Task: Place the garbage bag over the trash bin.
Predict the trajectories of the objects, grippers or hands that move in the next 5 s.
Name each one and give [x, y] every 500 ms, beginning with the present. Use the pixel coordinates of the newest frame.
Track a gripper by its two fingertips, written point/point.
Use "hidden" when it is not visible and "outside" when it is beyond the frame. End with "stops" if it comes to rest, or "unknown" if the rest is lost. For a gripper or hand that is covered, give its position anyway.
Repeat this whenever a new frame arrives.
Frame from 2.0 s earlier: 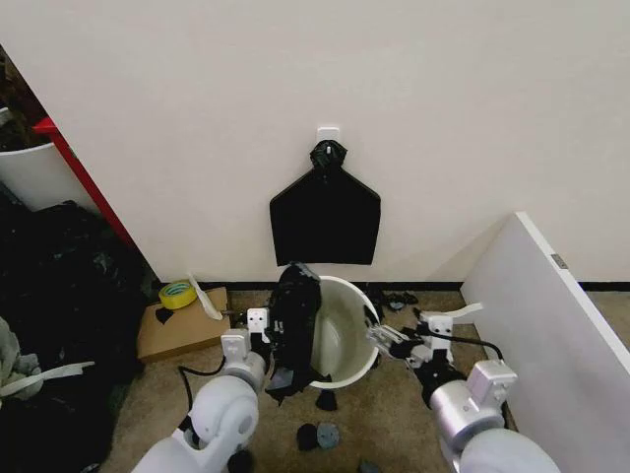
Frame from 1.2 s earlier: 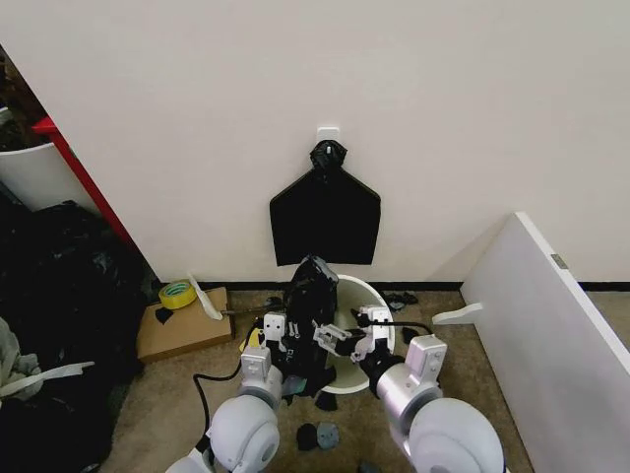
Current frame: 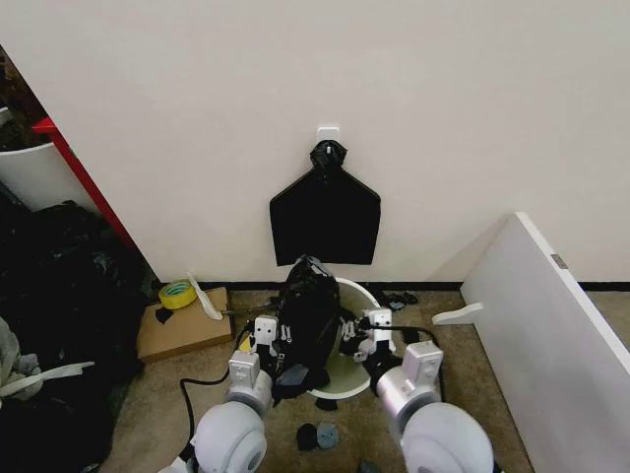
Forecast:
black garbage bag: [307, 329] [320, 314] [328, 313] [331, 317] [332, 319] [334, 320] [334, 318] [336, 328] [339, 333] stops
white trash bin: [332, 337] [333, 341] [333, 342] [331, 340] [332, 341] [332, 343] [330, 340] [333, 348] [335, 354] stops
robot's right gripper: [338, 310]/[338, 310] [369, 285]/[369, 285] [401, 286]/[400, 286] [401, 314]/[401, 314] [400, 331]/[399, 331] [429, 327]/[414, 327] [465, 319]/[430, 317] [403, 334]/[367, 345] [369, 335]/[339, 348] [358, 350]/[348, 355] [362, 356]/[362, 356]

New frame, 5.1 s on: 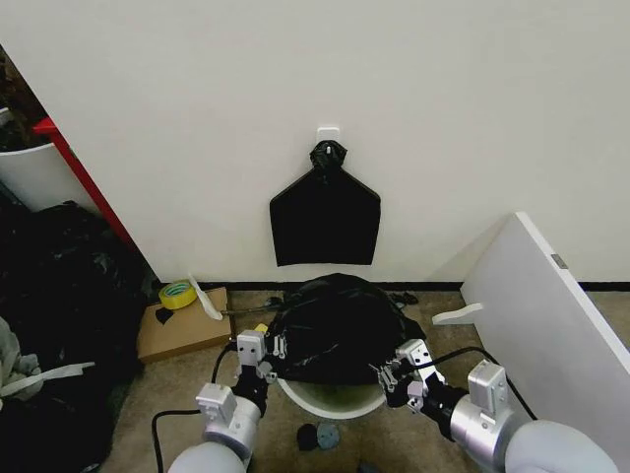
black garbage bag: [343, 333] [334, 328] [327, 330] [323, 325] [324, 324] [326, 326] [328, 329] [330, 331] [319, 323] [309, 314] [323, 322]
white trash bin: [334, 353] [330, 338] [328, 333] [324, 329] [324, 327] [326, 328] [328, 329] [330, 330] [320, 324] [310, 317] [323, 323]
robot's left gripper: [284, 317]/[285, 317] [281, 311]/[282, 311] [276, 310]/[277, 310] [270, 305]/[271, 304] [264, 301]/[265, 301] [274, 305]/[275, 304] [279, 314]/[280, 313] [278, 314]/[278, 314] [269, 309]/[270, 308] [259, 301]/[260, 300] [267, 301]/[268, 301]
robot's right gripper: [362, 355]/[362, 355] [355, 372]/[355, 372] [330, 386]/[330, 386] [348, 384]/[348, 384] [362, 385]/[362, 385] [353, 396]/[353, 396] [355, 392]/[354, 392] [355, 402]/[354, 404] [363, 398]/[354, 427] [375, 377]/[356, 429] [371, 334]/[353, 344]

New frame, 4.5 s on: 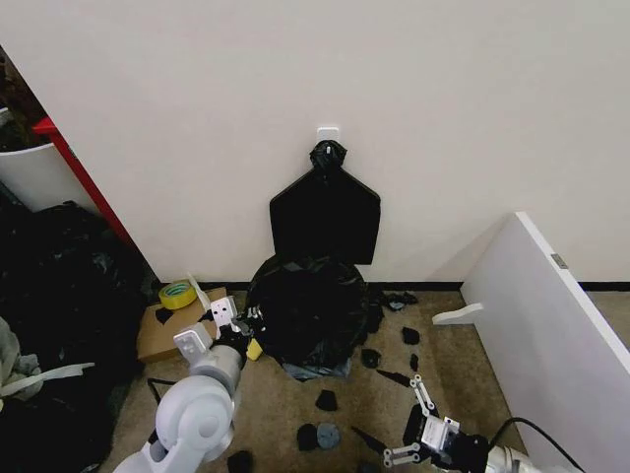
black garbage bag: [309, 314] [323, 322] [338, 329] [350, 336] [350, 338] [350, 341] [352, 344] [357, 350] [363, 356] [369, 365] [375, 374]
white trash bin: [310, 317] [323, 323] [335, 328] [346, 333] [346, 335] [346, 338] [348, 341] [353, 345] [359, 349] [364, 356] [369, 364]
robot's left gripper: [259, 301]/[260, 300] [267, 301]/[268, 301] [290, 303]/[291, 303] [295, 305]/[296, 305] [296, 313]/[297, 313] [295, 310]/[296, 310] [298, 315]/[299, 315] [299, 319]/[299, 319] [303, 321]/[304, 321] [310, 325]/[311, 326] [316, 335]/[317, 335]
robot's right gripper: [375, 377]/[356, 429] [371, 334]/[353, 344] [345, 341]/[344, 341] [329, 342]/[329, 342] [325, 330]/[325, 330] [326, 329]/[326, 329] [329, 327]/[329, 327] stops

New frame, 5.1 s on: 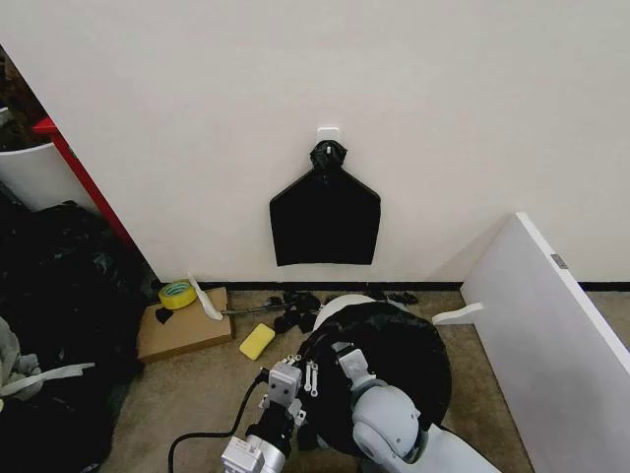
black garbage bag: [376, 376] [377, 379] [378, 381] [366, 374] [346, 357] [334, 350] [325, 350] [318, 348] stops
white trash bin: [370, 366] [371, 368] [372, 370] [361, 366] [345, 354] [333, 348] [324, 349] [317, 349] stops
robot's left gripper: [317, 337]/[318, 337] [315, 337]/[316, 337] [317, 338]/[318, 338] [312, 339]/[313, 339] [294, 331]/[295, 331] [283, 331]/[284, 331] [279, 343]/[280, 342] [270, 345]/[274, 344] [265, 352]/[286, 344] [230, 337]/[270, 332] [170, 319]/[227, 319]
robot's right gripper: [328, 327]/[328, 327] [323, 333]/[323, 333] [327, 334]/[327, 334] [323, 332]/[321, 333] [328, 334]/[307, 346] [356, 314]/[316, 331] [380, 310]/[339, 324] [389, 312]/[348, 326] [395, 310]/[353, 322] [417, 296]/[374, 299] [477, 304]/[421, 309]

